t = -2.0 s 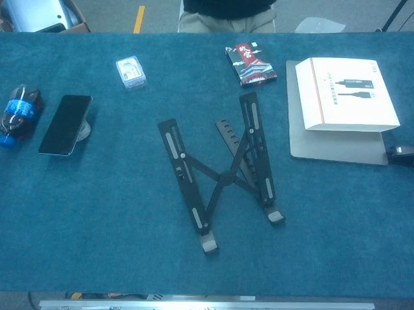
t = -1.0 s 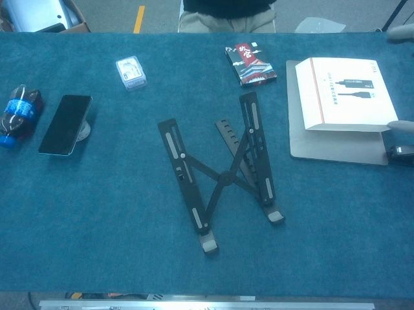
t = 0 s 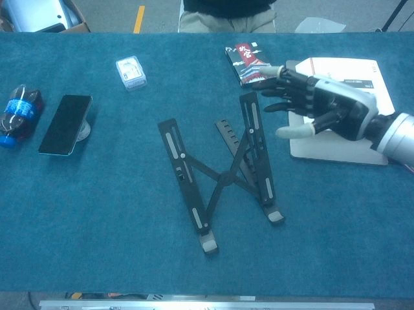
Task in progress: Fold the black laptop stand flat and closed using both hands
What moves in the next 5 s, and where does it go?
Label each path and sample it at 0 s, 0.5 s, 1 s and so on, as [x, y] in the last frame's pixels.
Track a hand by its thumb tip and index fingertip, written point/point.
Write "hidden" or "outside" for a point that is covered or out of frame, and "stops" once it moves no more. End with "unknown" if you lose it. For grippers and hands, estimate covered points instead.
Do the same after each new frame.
black folding laptop stand: [223, 172] [223, 172] [223, 174] [229, 185] [235, 195] [238, 201] stops
right robot hand: [277, 133]/[260, 70] [263, 153]/[241, 91] [273, 165]/[243, 96] [302, 201]/[259, 120] [326, 231]/[273, 140] [331, 249]/[277, 157] [326, 253]/[274, 169] [321, 228]/[273, 148] [312, 181]/[270, 106] [324, 132]/[288, 50] [327, 114]/[295, 30]

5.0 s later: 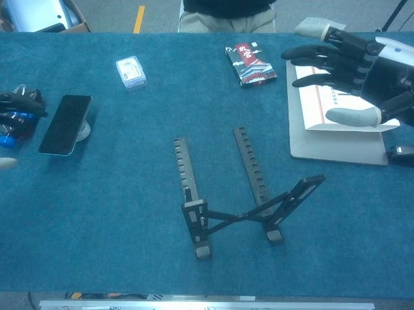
left robot hand: [16, 162]/[44, 107] [46, 179]/[93, 139] [89, 176]/[136, 147] [122, 153]/[161, 135] [142, 156]/[178, 140] [155, 168]/[186, 151] [165, 173]/[194, 157] [173, 172]/[201, 158] [171, 181]/[199, 167] [172, 187]/[201, 172] [168, 184]/[199, 172]
right robot hand: [327, 114]/[295, 30] [329, 121]/[298, 40] [330, 124]/[301, 47] [333, 120]/[307, 46] [338, 115]/[313, 44] [344, 112]/[321, 43] [348, 109]/[325, 40] [351, 107]/[329, 39] [353, 107]/[331, 39] [357, 106]/[336, 36] [358, 106]/[336, 35]

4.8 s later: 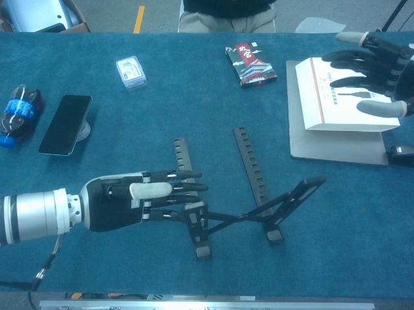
black folding laptop stand: [239, 201] [239, 201] [239, 201] [239, 201] [239, 201] [239, 201] [237, 201] [237, 199] [230, 193] [224, 188] [224, 189]
left robot hand: [171, 189]/[201, 174] [164, 177]/[195, 169] [134, 163]/[162, 138] [107, 147]/[129, 106] [80, 138]/[96, 85] [63, 141]/[77, 88] [54, 139]/[66, 85] [48, 138]/[60, 83] [42, 133]/[53, 77] [45, 137]/[62, 81] [65, 160]/[97, 106]
right robot hand: [358, 106]/[336, 36] [358, 107]/[336, 34] [351, 134]/[323, 45] [343, 142]/[316, 54] [323, 164]/[287, 76] [328, 174]/[286, 80] [321, 184]/[274, 90] [302, 184]/[258, 93] [284, 167]/[247, 79] [282, 150]/[246, 65] [297, 156]/[248, 82]

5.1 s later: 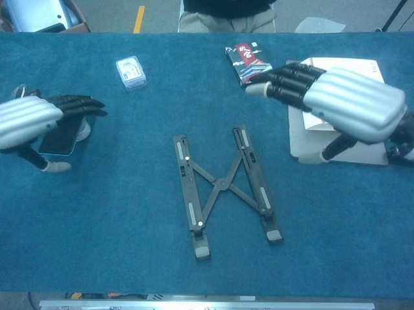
black folding laptop stand: [224, 189] [224, 189] [224, 189] [224, 189] [224, 189] [224, 189] [224, 189] [220, 189] [214, 188] [210, 187] [206, 185]
left robot hand: [70, 167]/[106, 114] [110, 190]/[151, 143] [140, 188]/[173, 141] [154, 184]/[182, 137] [163, 183]/[190, 134] [169, 186]/[195, 138] stops
right robot hand: [299, 160]/[246, 90] [298, 189]/[237, 142] [293, 192]/[234, 153] [288, 193]/[230, 156] [285, 190]/[229, 154] [283, 194]/[228, 160] [276, 196]/[221, 165] [267, 195]/[211, 166] [258, 195]/[201, 165] [251, 193]/[193, 166] [245, 190]/[187, 163]

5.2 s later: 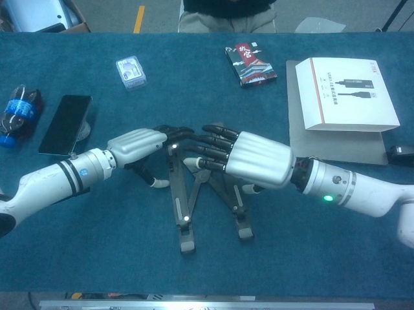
black folding laptop stand: [205, 185] [202, 185] [202, 184] [202, 182] [202, 178] [202, 178] [202, 178] [202, 178] [202, 179] [199, 179] [196, 180]
left robot hand: [169, 183]/[194, 136] [167, 184]/[194, 136] [169, 179]/[195, 137] [169, 171]/[193, 135] [167, 157]/[187, 127] [140, 121]/[157, 86] [104, 92]/[119, 54] [74, 80]/[85, 41] [66, 76]/[76, 36] [63, 73]/[72, 33] [62, 72]/[71, 32]
right robot hand: [243, 189]/[184, 161] [238, 187]/[179, 161] [234, 184]/[176, 159] [234, 179]/[176, 154] [242, 175]/[185, 145] [248, 176]/[186, 138] [247, 176]/[180, 150] [244, 174]/[175, 174] [236, 178]/[170, 184] [231, 179]/[165, 187] [227, 181]/[161, 188]

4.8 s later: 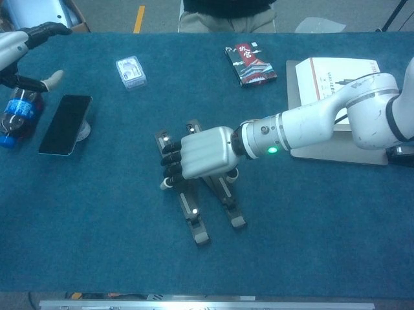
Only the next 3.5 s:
left robot hand: [62, 72]/[71, 32] [61, 72]/[71, 32] [63, 74]/[72, 34] [66, 75]/[75, 35] [62, 73]/[71, 33] [39, 72]/[53, 25] outside outside
right robot hand: [228, 180]/[162, 187] [226, 182]/[159, 189] [225, 184]/[158, 189] [219, 183]/[157, 185] [224, 166]/[167, 158] [251, 108]/[203, 61] [335, 75]/[319, 9] outside

